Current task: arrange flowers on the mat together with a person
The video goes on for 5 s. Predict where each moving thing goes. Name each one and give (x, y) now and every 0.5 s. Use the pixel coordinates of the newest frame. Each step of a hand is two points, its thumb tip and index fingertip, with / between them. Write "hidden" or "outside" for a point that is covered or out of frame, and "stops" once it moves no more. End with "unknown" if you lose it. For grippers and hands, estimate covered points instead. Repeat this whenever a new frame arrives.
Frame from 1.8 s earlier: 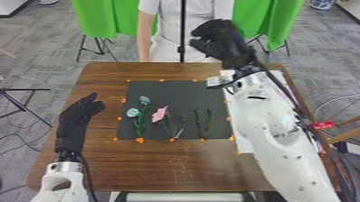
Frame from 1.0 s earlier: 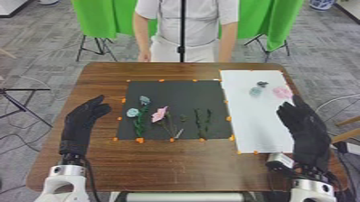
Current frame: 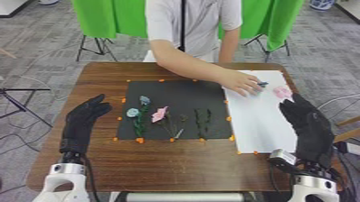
light blue flower head: (256, 91) hidden hidden (174, 117) stops
pink flower head: (282, 92) (282, 92) (282, 92) (282, 92) (282, 92) (282, 92) (282, 92) (282, 92) (282, 92) (282, 92) (273, 89)
right black-gloved robot hand: (280, 107)/(285, 100) (277, 107)/(283, 100) (276, 107)/(283, 101) (276, 106)/(282, 100) (276, 105)/(282, 100) (277, 104)/(281, 98) (283, 100)/(281, 94) (289, 95)/(281, 89) (293, 92)/(281, 86) (289, 94)/(281, 90) (275, 93)/(271, 88)
human hand on the left: (256, 81)/(263, 89) (238, 88)/(242, 91) (160, 111)/(174, 118) (153, 93)/(167, 98) outside outside outside outside outside outside outside

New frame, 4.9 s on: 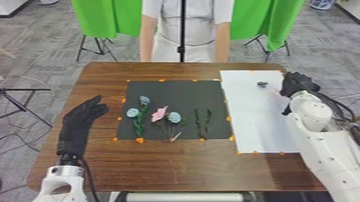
pink flower head: (283, 93) (235, 77) (213, 80) (209, 96) (206, 109) stops
dark blue flower head: (262, 84) hidden hidden hidden (262, 84) (262, 84) (262, 84) (262, 84) (262, 84) (252, 91) (236, 104)
right black-gloved robot hand: (285, 96)/(281, 92) (237, 79)/(233, 72) (215, 81)/(211, 74) (211, 94)/(206, 89) (212, 100)/(207, 96) (235, 77)/(232, 67) (258, 55)/(257, 38) (297, 65)/(299, 56) (278, 101)/(283, 92) (271, 114)/(278, 107) (274, 113)/(279, 106)
human hand on the left: outside outside outside outside outside outside outside outside (198, 40)/(201, 47) (196, 53)/(201, 61) (194, 75)/(201, 85)

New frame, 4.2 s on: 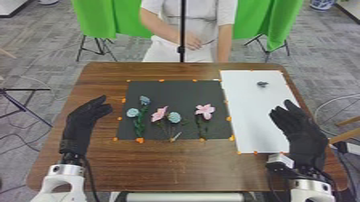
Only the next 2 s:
dark blue flower head: (262, 84) (246, 96) (229, 108) (213, 121) (213, 121)
right black-gloved robot hand: (270, 115)/(277, 107) (272, 114)/(278, 106) (275, 112)/(280, 106) (277, 111)/(282, 105) (273, 110)/(279, 104)
human hand on the left: (198, 40)/(201, 47) (195, 62)/(201, 71) (193, 83)/(201, 94) (190, 105)/(201, 118) (228, 62)/(237, 71)

